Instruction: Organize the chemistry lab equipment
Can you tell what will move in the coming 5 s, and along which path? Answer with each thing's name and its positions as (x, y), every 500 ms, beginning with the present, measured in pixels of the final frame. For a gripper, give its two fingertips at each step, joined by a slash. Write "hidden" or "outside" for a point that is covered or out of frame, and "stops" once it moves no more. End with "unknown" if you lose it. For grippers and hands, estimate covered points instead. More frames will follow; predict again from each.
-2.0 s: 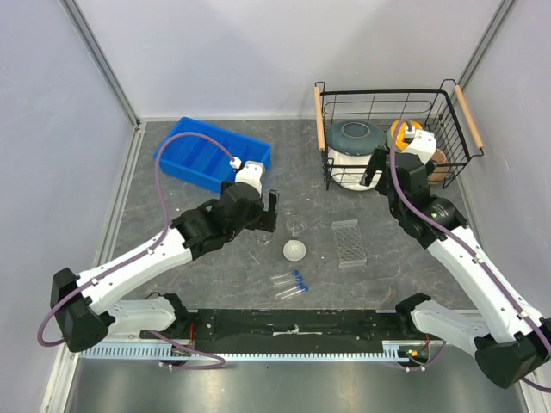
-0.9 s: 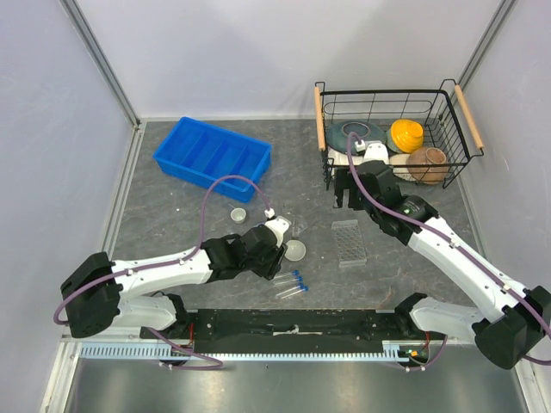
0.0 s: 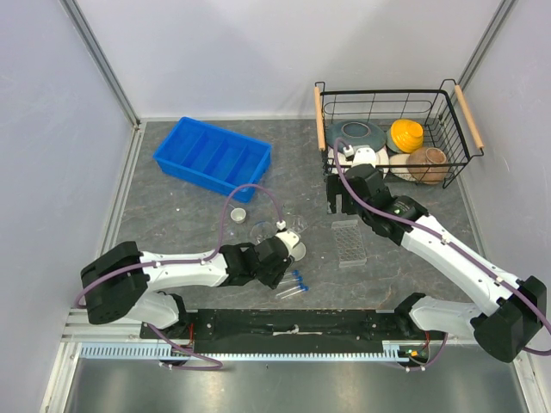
blue-capped test tube: (285, 275) (285, 275) hidden hidden hidden (301, 271) (310, 270) (319, 269) (319, 266) (318, 264) (319, 260)
robot's left gripper: (271, 268)/(281, 277) (275, 271)/(282, 277) (285, 274)/(287, 275) (281, 278)/(283, 280) (283, 274)/(284, 276) (301, 277)/(302, 279) (313, 277)/(314, 279) (317, 272)/(317, 274) (315, 267)/(315, 269) (314, 267)/(313, 269) (312, 262)/(313, 274)
robot's right gripper: (330, 199)/(360, 195) (330, 200)/(360, 196) (332, 204)/(362, 200) (335, 205)/(365, 202) (334, 214)/(363, 210) (329, 236)/(352, 228) (324, 260)/(334, 249) (323, 264)/(328, 257) (323, 263)/(326, 258) (325, 260)/(325, 260) (324, 255)/(324, 255)

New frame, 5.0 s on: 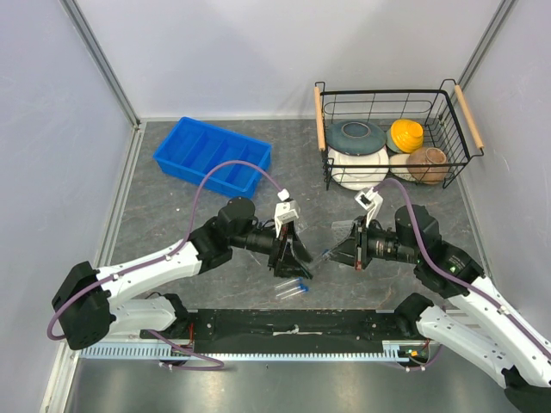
blue-capped test tube: (319, 260) (337, 236) hidden hidden hidden hidden hidden hidden hidden hidden (341, 229)
robot's left gripper: (312, 261)/(313, 275) (281, 231)/(302, 245) (265, 235)/(289, 247) (263, 236)/(288, 248) (262, 235)/(287, 247) (262, 235)/(287, 247) (262, 235)/(287, 247) (262, 236)/(287, 247) (263, 237)/(287, 248) (267, 246)/(291, 259) (275, 268)/(294, 283)
robot's right gripper: (324, 255)/(324, 255) (346, 229)/(346, 229) (352, 222)/(352, 222) (343, 218)/(343, 218) (339, 218)/(339, 218) (340, 218)/(340, 218) (342, 223)/(342, 223) (343, 226)/(343, 226) (338, 227)/(347, 227) (341, 222)/(353, 222) (346, 221)/(360, 220)

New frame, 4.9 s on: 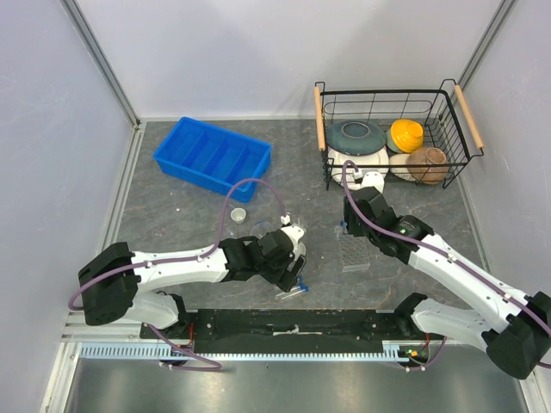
blue-capped test tube: (288, 281) (288, 281) (288, 281) hidden hidden hidden (316, 286) (318, 282) (320, 275) stops
robot's left gripper: (274, 266)/(295, 281) (273, 271)/(288, 282) (272, 275)/(286, 284) (279, 280)/(282, 282) (280, 282)/(281, 283) (297, 281)/(298, 282) (308, 295)/(308, 297) (309, 286)/(308, 288) (311, 281)/(310, 283) stops
robot's right gripper: (345, 221)/(359, 220) (348, 221)/(361, 220) (347, 223)/(360, 222) (347, 225)/(360, 224) (347, 228)/(359, 227) (332, 240)/(343, 237) (322, 257)/(328, 252) (323, 265)/(328, 259) (324, 268)/(327, 262) stops

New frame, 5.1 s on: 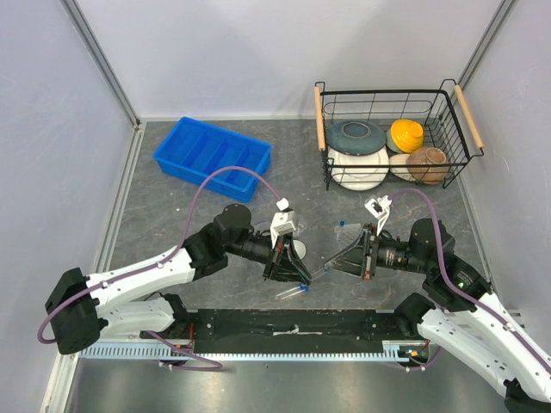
blue-capped test tube: (320, 271) (330, 257) (359, 236) hidden hidden hidden hidden hidden hidden (344, 236) (344, 236)
robot's left gripper: (311, 278)/(310, 279) (304, 255)/(310, 278) (290, 246)/(304, 266) (286, 249)/(301, 267) (286, 249)/(301, 267) (286, 249)/(301, 267) (286, 249)/(301, 267) (286, 249)/(301, 266) (281, 259)/(299, 276) (279, 269)/(295, 285) (273, 272)/(288, 286)
robot's right gripper: (325, 264)/(325, 264) (332, 253)/(332, 253) (357, 234)/(357, 234) (353, 229)/(353, 229) (348, 226)/(348, 226) (347, 224)/(347, 224) (346, 226)/(346, 226) (345, 228)/(346, 228) (340, 229)/(352, 228) (348, 223)/(360, 222) (351, 226)/(363, 225)

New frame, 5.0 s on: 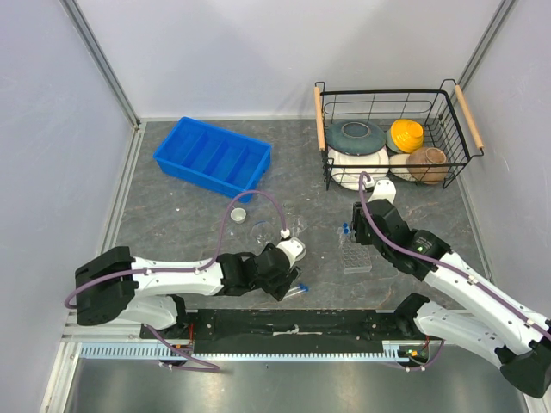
blue-capped test tube: (290, 291) (290, 291) (289, 290) hidden (303, 271) (314, 281) (313, 279) (311, 273) (310, 266) (311, 263) (330, 245)
robot's left gripper: (273, 272)/(289, 286) (272, 275)/(287, 289) (275, 281)/(285, 291) (282, 285)/(282, 285) (296, 275)/(296, 275) (307, 295)/(307, 295) (303, 284)/(303, 284) (304, 279)/(304, 279) (302, 271)/(302, 271) (302, 270)/(302, 272) (288, 239)/(301, 251)
robot's right gripper: (351, 225)/(363, 225) (351, 226)/(362, 225) (351, 227)/(361, 226) (352, 227)/(359, 226) (340, 231)/(353, 229) (323, 253)/(335, 247) (318, 266)/(324, 258) (311, 266)/(317, 258) (310, 264)/(314, 259) (312, 260)/(312, 260) (332, 239)/(332, 239)

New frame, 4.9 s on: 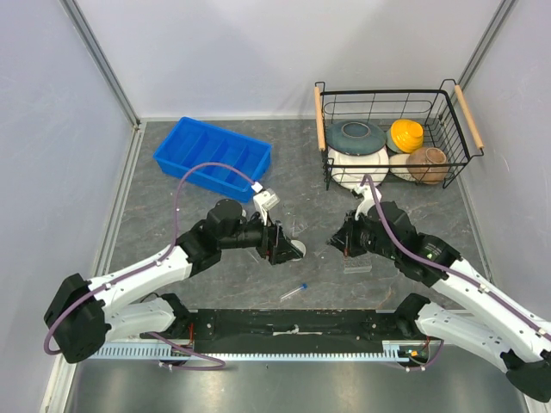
robot's left gripper: (291, 241)/(302, 253) (267, 229)/(287, 234) (259, 227)/(280, 231) (255, 227)/(277, 230) (254, 228)/(275, 231) (254, 228)/(275, 231) (253, 230)/(275, 233) (268, 243)/(288, 251) (276, 272)/(293, 284) (274, 279)/(290, 292) (279, 283)/(291, 293)
robot's right gripper: (329, 240)/(329, 240) (355, 232)/(355, 232) (356, 236)/(356, 236) (352, 237)/(352, 237) (348, 237)/(348, 237) (347, 241)/(347, 241) (341, 243)/(351, 242) (339, 234)/(357, 233) (346, 233)/(365, 231) (344, 235)/(362, 233) (343, 237)/(360, 234)

